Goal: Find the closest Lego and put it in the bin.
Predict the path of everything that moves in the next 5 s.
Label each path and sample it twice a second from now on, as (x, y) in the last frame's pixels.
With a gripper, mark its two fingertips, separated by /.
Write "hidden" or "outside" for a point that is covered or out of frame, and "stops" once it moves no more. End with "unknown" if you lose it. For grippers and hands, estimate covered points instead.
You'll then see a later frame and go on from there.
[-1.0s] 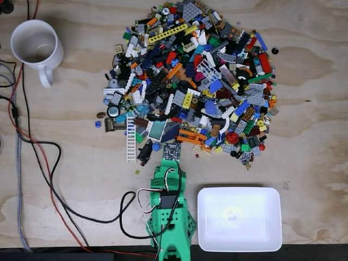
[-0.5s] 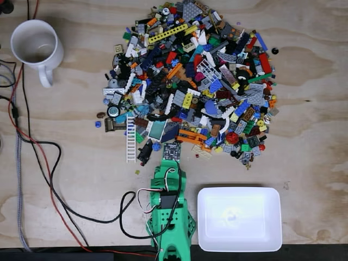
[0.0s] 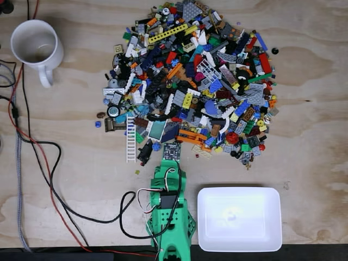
round blue Lego piece: (156, 147) (156, 147) hidden hidden hidden hidden hidden hidden hidden (216, 198) (216, 198)
gripper: (173, 170)/(173, 170) (171, 171)/(167, 170) (157, 151)/(151, 149) (164, 150)/(155, 147) (165, 151)/(156, 148) (166, 152)/(160, 150) (212, 138)/(206, 134) (247, 202)/(245, 195) (234, 215)/(231, 203) (199, 165)/(198, 164) (169, 171)/(169, 171)

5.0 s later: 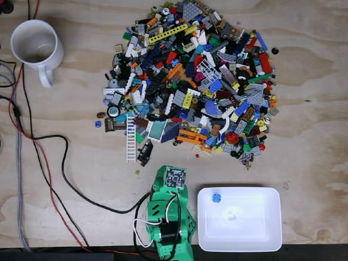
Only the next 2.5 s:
gripper: (169, 171)/(169, 171) (167, 161)/(167, 161) (169, 151)/(168, 151) (171, 150)/(171, 150) stops

